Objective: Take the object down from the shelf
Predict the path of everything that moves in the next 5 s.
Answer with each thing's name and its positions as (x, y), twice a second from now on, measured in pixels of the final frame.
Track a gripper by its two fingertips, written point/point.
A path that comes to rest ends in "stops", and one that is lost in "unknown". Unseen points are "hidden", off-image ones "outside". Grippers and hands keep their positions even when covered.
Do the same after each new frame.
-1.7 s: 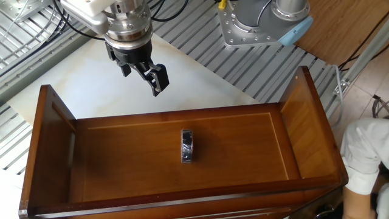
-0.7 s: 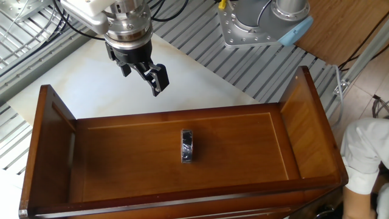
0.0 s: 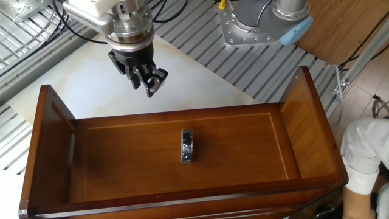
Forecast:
gripper: (149, 92)/(139, 86) (150, 93)/(140, 88) (151, 92)/(141, 87) (153, 93)/(141, 88) (153, 96)/(140, 90) (154, 84)/(141, 79) (155, 72)/(141, 68) (156, 70)/(141, 65) (162, 60)/(146, 56) (166, 56)/(145, 51) (174, 41)/(151, 37)

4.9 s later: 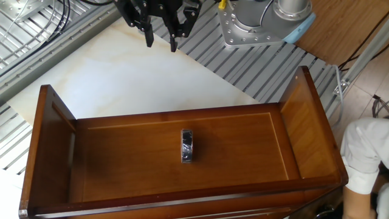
black tape roll: (187, 146) (187, 146) (187, 146) (187, 146) (187, 146) (187, 146) (187, 146) (187, 146) (185, 123) (182, 108) (172, 90)
gripper: (174, 42)/(151, 38) (175, 40)/(151, 36) (179, 63)/(156, 58) (186, 69)/(158, 65) (193, 92)/(164, 88) (199, 109)/(169, 106) (203, 122)/(172, 119) (205, 136)/(181, 133) (192, 134)/(191, 134) (185, 98)/(184, 98) (169, 79)/(169, 79)

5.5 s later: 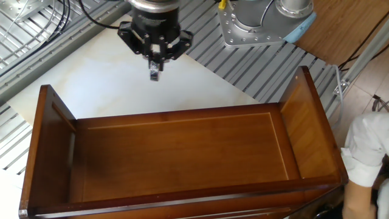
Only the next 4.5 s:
black tape roll: (155, 69) (143, 69) (128, 69) (122, 72) (134, 83) (139, 87) (139, 93) stops
gripper: (157, 62)/(156, 62) (142, 69)/(142, 69) (132, 64)/(131, 64) (123, 69)/(122, 69) (136, 81)/(136, 81) (141, 85)/(141, 85) (143, 93)/(136, 91) (147, 95)/(128, 89) (145, 94)/(124, 88) (145, 95)/(125, 89)

